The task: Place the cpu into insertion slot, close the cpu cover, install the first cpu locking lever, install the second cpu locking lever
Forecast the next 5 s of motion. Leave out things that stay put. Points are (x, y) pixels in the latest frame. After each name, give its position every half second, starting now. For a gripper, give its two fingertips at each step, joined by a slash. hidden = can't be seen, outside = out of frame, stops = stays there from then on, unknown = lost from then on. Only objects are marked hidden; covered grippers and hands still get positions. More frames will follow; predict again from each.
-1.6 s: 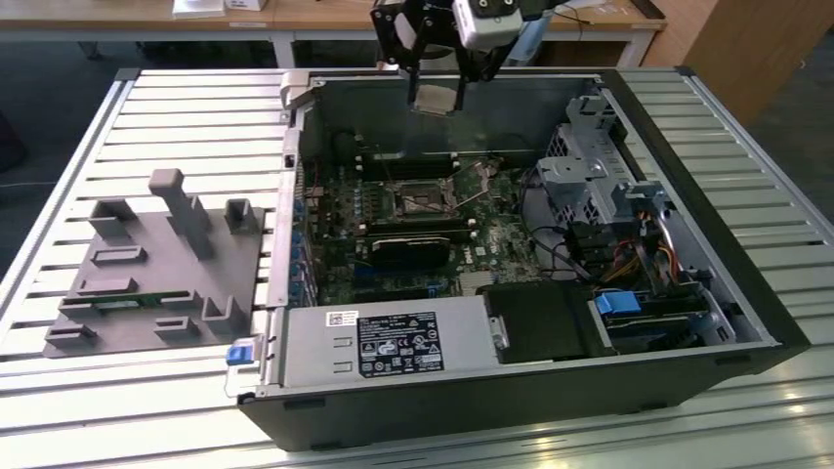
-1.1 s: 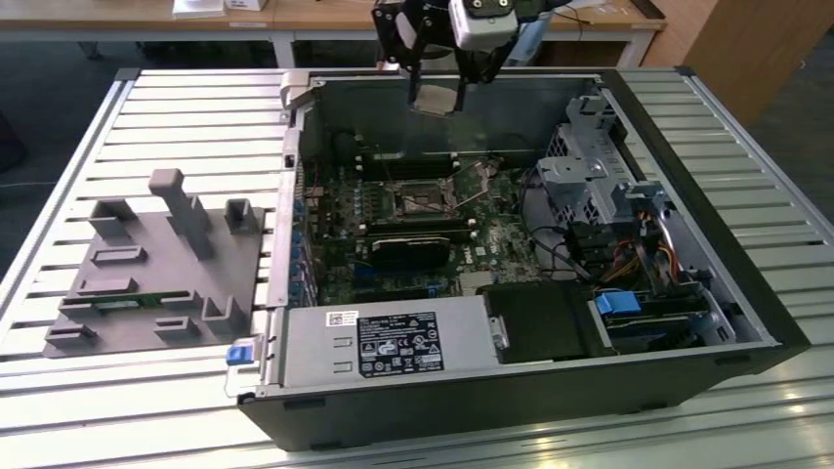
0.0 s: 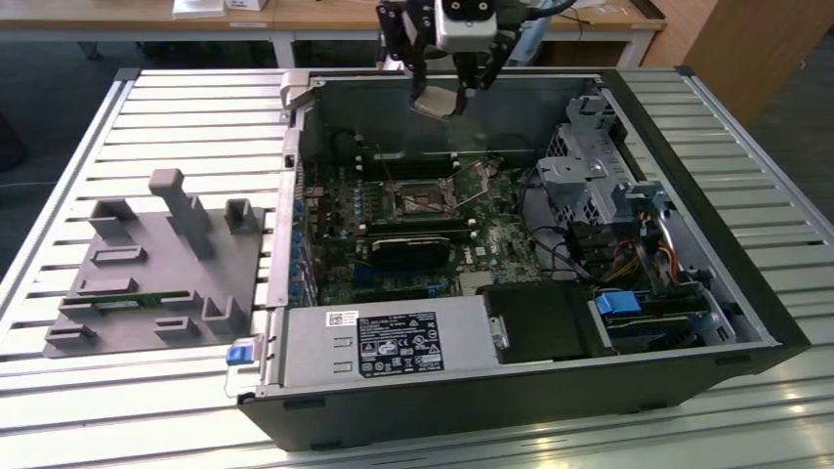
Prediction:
gripper: (456, 122)/(420, 110) (456, 124)/(422, 110) (456, 126)/(424, 110) (456, 128)/(425, 111) (456, 130)/(427, 112) (456, 132)/(429, 112) (456, 134)/(430, 113) (455, 135)/(432, 113) stops

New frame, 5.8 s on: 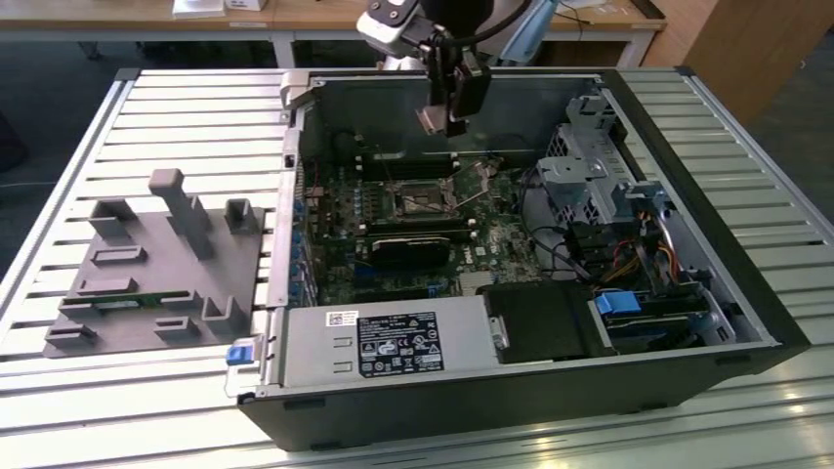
silver cpu chip: (438, 117) (437, 123) (437, 128) (437, 133) (437, 138) (436, 141) stops
gripper: (452, 145)/(438, 121) (450, 150)/(440, 124) (449, 155)/(439, 130) (448, 160)/(439, 135) (447, 164)/(438, 139) (447, 167)/(438, 142) (446, 168)/(437, 143) stops

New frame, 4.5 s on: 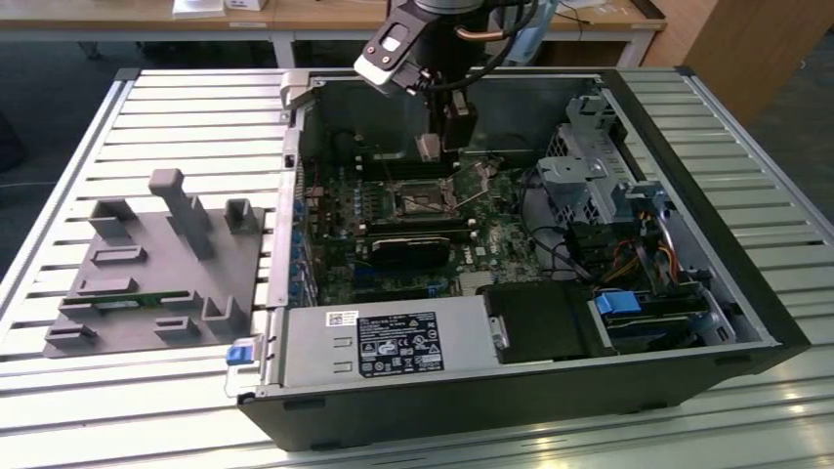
silver cpu chip: (435, 146) (435, 147) (434, 150) (434, 152) (434, 154) (434, 156) (433, 159) (432, 161) stops
gripper: (446, 172)/(437, 147) (446, 173)/(437, 148) (445, 175)/(436, 150) (445, 177)/(436, 152) (445, 179)/(436, 154) (444, 181)/(436, 156) (444, 185)/(435, 160) (442, 187)/(436, 163) stops

